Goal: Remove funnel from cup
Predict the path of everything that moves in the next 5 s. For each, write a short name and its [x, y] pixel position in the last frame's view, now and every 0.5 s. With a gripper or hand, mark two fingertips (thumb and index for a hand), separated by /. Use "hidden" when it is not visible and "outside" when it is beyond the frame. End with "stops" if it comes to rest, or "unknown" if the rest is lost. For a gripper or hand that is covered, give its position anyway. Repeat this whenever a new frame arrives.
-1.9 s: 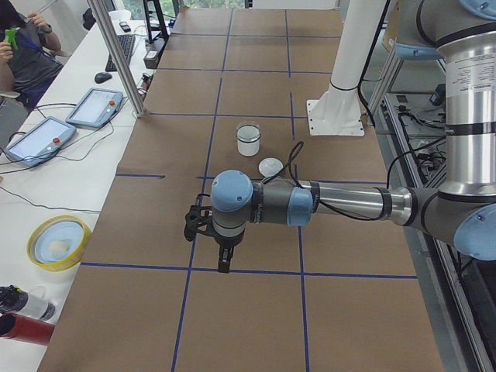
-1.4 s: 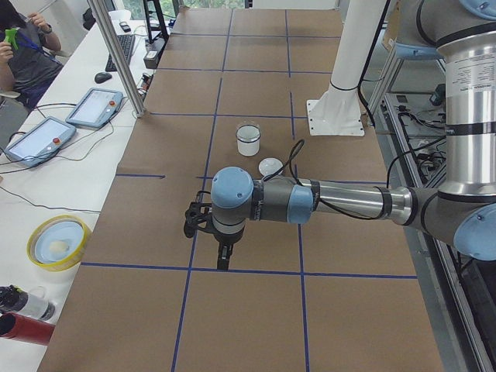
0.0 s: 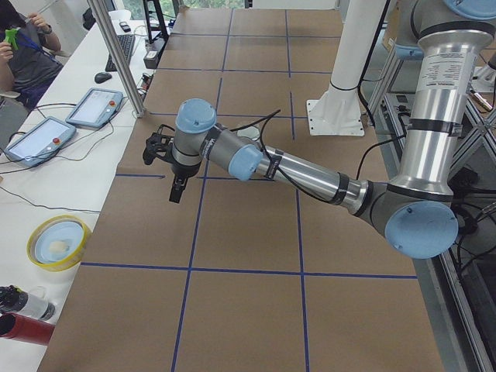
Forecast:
clear glass funnel: [248, 132] [248, 132] [248, 132] [248, 132] [248, 131] [249, 127] [250, 122] [240, 119] [209, 119] [179, 121] [175, 143]
robot's left gripper: [175, 201]/[184, 177] [192, 161]/[194, 140] [217, 129]/[214, 112] [237, 124]/[235, 110] [247, 129]/[245, 116] [249, 126]/[248, 123] [248, 121]/[248, 121] [244, 103]/[244, 102] [208, 91]/[208, 91] [171, 112]/[170, 111] [163, 141]/[162, 141]

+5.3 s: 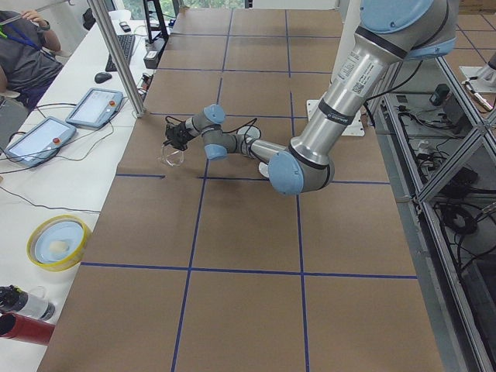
green-handled reacher tool: [22, 16] [22, 18] [22, 22] [23, 26] [23, 26] [24, 24] [26, 28] [27, 31] [26, 29] hidden hidden
human hand on the left: outside outside outside [12, 43]/[16, 48] [13, 42]/[18, 47] [16, 42]/[21, 46] [22, 47]/[29, 52] [33, 56]/[40, 61] [49, 71]/[54, 75] [52, 77]/[56, 80] [53, 78]/[57, 81]
human hand on the right: [26, 18]/[22, 14] [24, 18]/[20, 14] [24, 19]/[20, 15] [23, 21]/[20, 17] [24, 20]/[20, 16] [24, 19]/[20, 15] [25, 20]/[21, 16] [25, 20]/[22, 16] [27, 17]/[23, 12] [26, 9]/[24, 4] [29, 7]/[27, 2]
robot's left gripper: [167, 146]/[167, 145] [170, 149]/[166, 142] [177, 142]/[171, 123] [203, 130]/[201, 111] [250, 141]/[247, 122] [265, 157]/[263, 141] [265, 168]/[264, 152] [269, 169]/[268, 154] stops

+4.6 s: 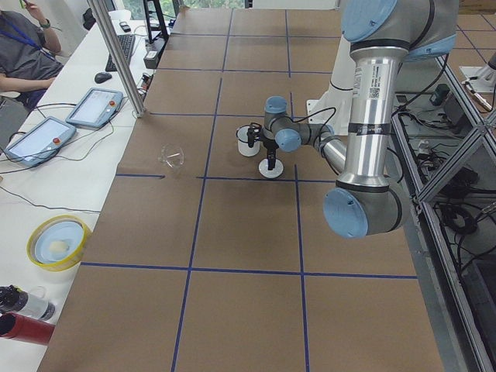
white round lid: [270, 167] [270, 167] [270, 167] [272, 165] [267, 154] [259, 138] [251, 125] [247, 128] [246, 130] stops
human hand on the right: [26, 8]/[24, 2] [29, 7]/[28, 2] [33, 6]/[32, 1] stops
robot's left gripper: [271, 170]/[270, 155] [271, 170]/[270, 156] [271, 167]/[271, 161] [271, 165]/[271, 160] [272, 161]/[272, 154] [264, 138]/[263, 132] [251, 124]/[250, 119] [247, 127]/[246, 122] stops

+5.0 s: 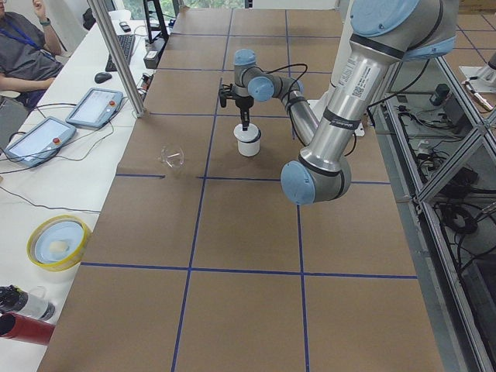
human hand on the right: [34, 6]/[34, 1] [34, 6]/[34, 1] [34, 6]/[34, 1] [34, 6]/[34, 1] [33, 6]/[33, 1] [33, 6]/[33, 1] [33, 6]/[33, 1] [33, 6]/[33, 1] [33, 7]/[32, 1] [33, 8]/[32, 3] [33, 20]/[29, 16]
robot's left gripper: [246, 131]/[245, 126] [246, 131]/[245, 125] [247, 131]/[246, 126] [247, 130]/[247, 125] [247, 131]/[247, 126] [247, 131]/[247, 126] [248, 133]/[247, 121] [235, 132]/[237, 117] [205, 178]/[212, 159] [213, 256]/[218, 231] [228, 288]/[231, 258]

